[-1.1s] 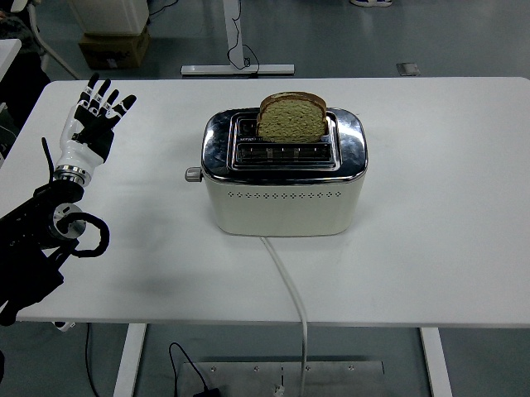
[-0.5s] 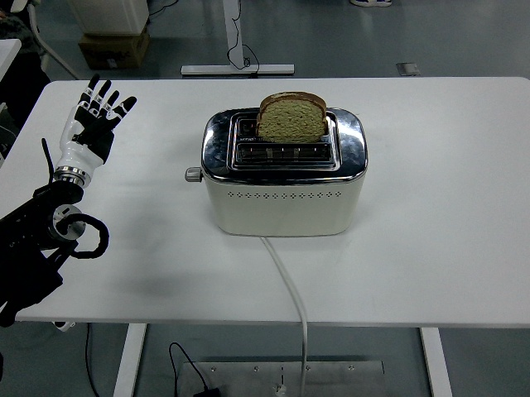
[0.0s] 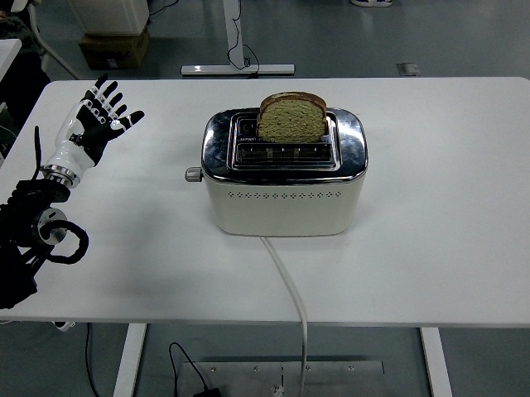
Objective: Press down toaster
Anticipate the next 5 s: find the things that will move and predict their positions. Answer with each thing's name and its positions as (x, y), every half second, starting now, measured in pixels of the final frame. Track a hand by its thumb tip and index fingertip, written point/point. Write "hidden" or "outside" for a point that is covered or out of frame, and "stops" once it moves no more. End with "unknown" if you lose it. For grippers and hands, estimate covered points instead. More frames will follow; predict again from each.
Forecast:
slice of bread: (291, 124) (291, 124) (291, 124) (291, 124) (291, 124) (291, 124) (291, 124) (291, 127) (291, 136) (292, 143) (292, 140)
silver toaster lever: (193, 175) (193, 175) (193, 175) (193, 175) (193, 175) (193, 175) (193, 175) (194, 177) (196, 183) (198, 189) (197, 188)
black and white robot hand: (142, 113)/(106, 75) (133, 155)/(110, 93) (124, 193)/(119, 120) (130, 214)/(141, 135) (143, 238)/(165, 160) (150, 241)/(178, 165) (154, 244)/(183, 169) (161, 251)/(190, 176) (164, 256)/(192, 181) (167, 260)/(194, 186) (164, 251)/(186, 177)

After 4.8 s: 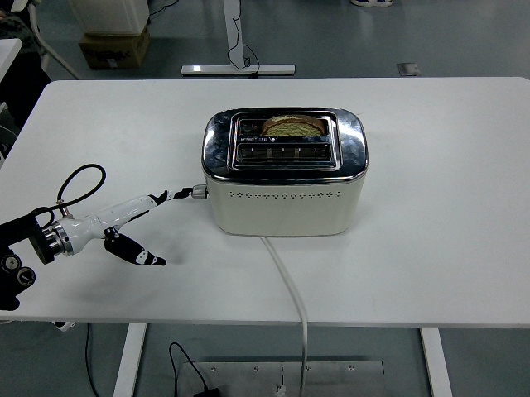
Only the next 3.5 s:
slice of bread: (292, 146) (292, 132) (291, 124) stops
silver toaster lever: (199, 192) (195, 181) (193, 175) stops
black and white robot hand: (165, 263)/(191, 189) (164, 233)/(179, 158) (150, 185)/(150, 107) (125, 124)/(98, 59) (113, 97)/(76, 52) (127, 95)/(89, 68) (136, 99)/(101, 77) (137, 102)/(103, 84)

